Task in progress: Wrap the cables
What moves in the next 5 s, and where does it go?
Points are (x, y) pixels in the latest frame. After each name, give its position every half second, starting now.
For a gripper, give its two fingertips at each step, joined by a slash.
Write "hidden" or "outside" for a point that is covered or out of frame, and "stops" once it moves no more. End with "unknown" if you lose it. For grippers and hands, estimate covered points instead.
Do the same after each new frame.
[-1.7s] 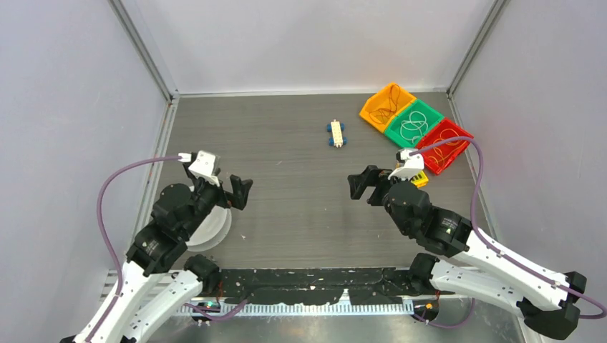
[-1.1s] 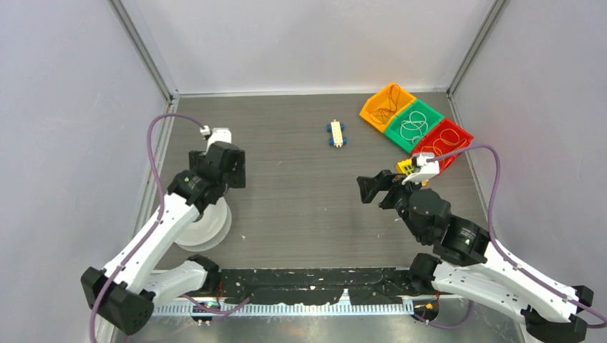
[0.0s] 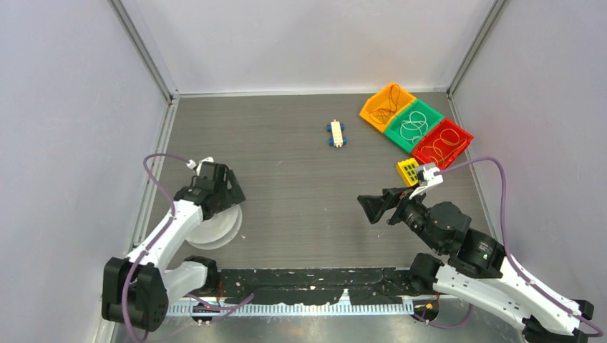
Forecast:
grey cable spool: (214, 223) (225, 215) (230, 210) (225, 211) (229, 209) (251, 199) (264, 198) (274, 199) (286, 192) (299, 182) (299, 182)
robot's left gripper: (217, 209)/(241, 198) (249, 191)/(275, 195) (246, 193)/(260, 202) (247, 196)/(255, 202) (246, 207)/(250, 210) (263, 190)/(264, 190) (263, 179)/(264, 180) (259, 192)/(265, 193) (278, 183)/(279, 183) (285, 177)/(298, 178) (278, 169)/(302, 172)
robot's right gripper: (358, 197)/(381, 190) (352, 199)/(375, 193) (358, 200)/(381, 193) (360, 202)/(383, 195) (363, 202)/(386, 195) (365, 202)/(387, 196) (365, 202)/(387, 196) (361, 201)/(383, 196) (354, 196)/(378, 191) (351, 193)/(376, 189) (353, 168)/(383, 165)

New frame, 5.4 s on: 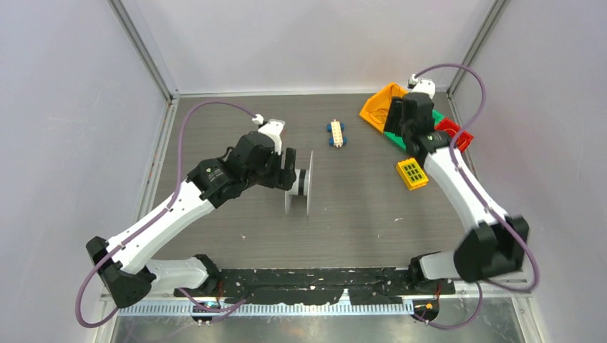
robot's left gripper: (273, 170)/(295, 176) (249, 181)/(270, 192) (245, 180)/(267, 191) (239, 177)/(262, 188) stops
robot's right gripper: (392, 122)/(412, 125) (415, 115)/(423, 124) (410, 114)/(414, 124) (411, 116)/(413, 126) (412, 116)/(413, 126) (417, 115)/(419, 125) (402, 108)/(404, 119) (401, 108)/(402, 118) (395, 100)/(400, 111) (398, 93)/(412, 89) (407, 115)/(412, 105)

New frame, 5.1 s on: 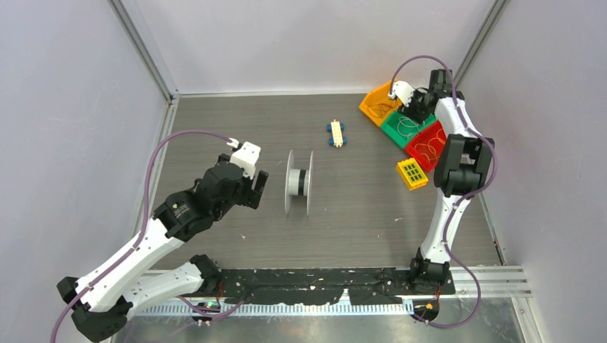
white cable: (411, 122) (411, 124) (411, 124) (411, 124) (410, 124) (408, 125) (408, 126) (408, 128) (407, 128) (407, 115) (394, 89)
robot's right gripper: (408, 118)/(413, 107) (412, 122)/(414, 112) (412, 122)/(413, 112) (410, 123)/(410, 114) (399, 128)/(399, 118) (400, 135)/(405, 115) (404, 132)/(412, 109) (408, 119)/(409, 113) (412, 116)/(412, 115) (422, 63)/(422, 63) (418, 6)/(419, 6)

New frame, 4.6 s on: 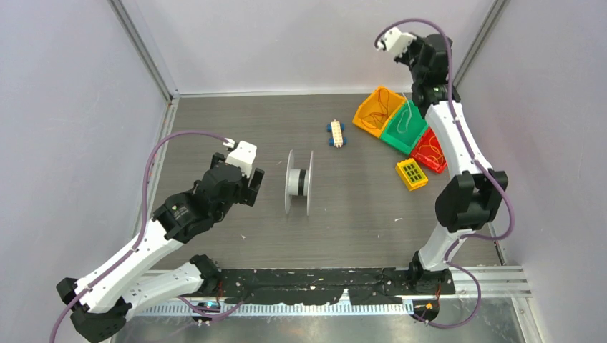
white cable: (407, 109) (389, 81) (367, 101) (349, 142) (329, 166) (296, 155) (290, 144) (306, 157) (309, 168) (297, 155) (303, 149)
robot's left gripper: (230, 173)/(255, 182) (229, 173)/(254, 182) (237, 168)/(262, 181) (256, 178)/(275, 196) (270, 184)/(286, 206) (261, 189)/(281, 204) (257, 190)/(277, 204) (253, 185)/(273, 201) (259, 181)/(280, 199) (268, 191)/(288, 204) (271, 189)/(291, 200)
robot's right gripper: (424, 40)/(424, 40) (416, 2)/(417, 1) (375, 53)/(376, 53) (355, 106)/(355, 105) (326, 114)/(326, 114) (290, 109)/(290, 109) (283, 118)/(284, 118) (313, 119)/(313, 119) (295, 127)/(295, 126) (284, 104)/(284, 104) (297, 106)/(297, 106)

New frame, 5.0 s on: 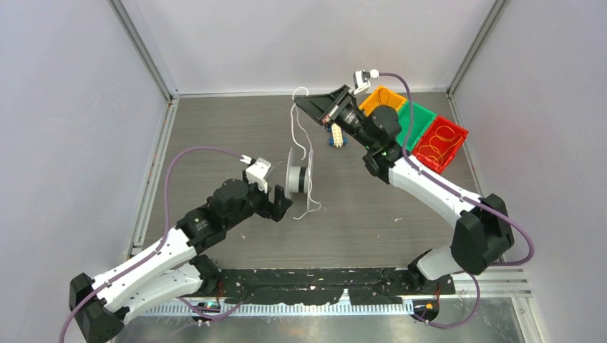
grey cable spool: (299, 179) (300, 173) (301, 162) (302, 162) (299, 170) (296, 176) (299, 178) (302, 178) (304, 176) (306, 172) (311, 160)
white cable: (303, 149) (312, 155) (317, 156) (326, 167) (301, 159) (292, 152) (297, 153) (301, 153) (303, 152) (301, 155) (297, 158)
robot's left gripper: (272, 189)/(292, 200) (271, 187)/(289, 196) (277, 178)/(294, 184) (287, 174)/(287, 175) (280, 183)/(281, 183) (277, 190)/(278, 190) (276, 191)/(279, 192) (274, 191)/(287, 196) (277, 191)/(290, 197) (285, 191)/(293, 195) (285, 190)/(296, 194)
robot's right gripper: (295, 100)/(295, 100) (308, 116)/(308, 116) (313, 125)/(313, 125) (326, 132)/(326, 132) (297, 125)/(297, 125) (286, 102)/(286, 102) (298, 108)/(298, 109) (303, 109)/(304, 109) (307, 105)/(307, 105) (301, 113)/(301, 113) (289, 121)/(289, 121)

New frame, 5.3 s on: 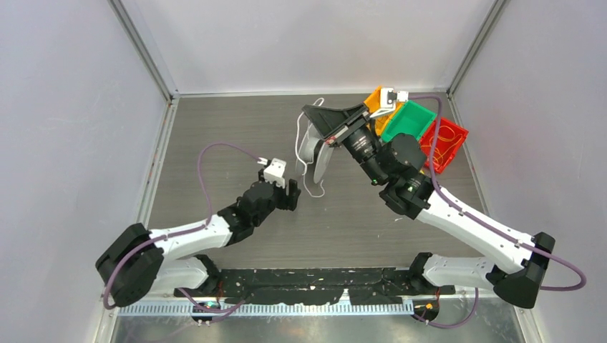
grey cable spool: (316, 151) (324, 140) (325, 143) (319, 161) (318, 166) (321, 169) stops
white cable: (307, 149) (335, 136) (341, 145) (323, 149) (320, 159) (332, 161) (347, 160) (351, 151) (360, 145) (362, 139) (374, 133)
robot's left gripper: (282, 183)/(299, 189) (303, 155)/(310, 157) (308, 156)/(309, 157) (298, 177)/(299, 178) (296, 182)/(297, 182) (297, 184)/(300, 185) (295, 183)/(301, 186) (280, 171)/(291, 175) (312, 170)/(323, 186) (342, 184)/(357, 201) (344, 176)/(361, 189)
robot's right gripper: (306, 107)/(306, 107) (337, 103)/(337, 103) (341, 102)/(341, 102) (316, 116)/(316, 117) (324, 117)/(324, 117) (334, 126)/(334, 126) (348, 126)/(348, 125) (356, 115)/(356, 115) (363, 99)/(363, 99) (372, 90)/(372, 90) (392, 91)/(392, 91)

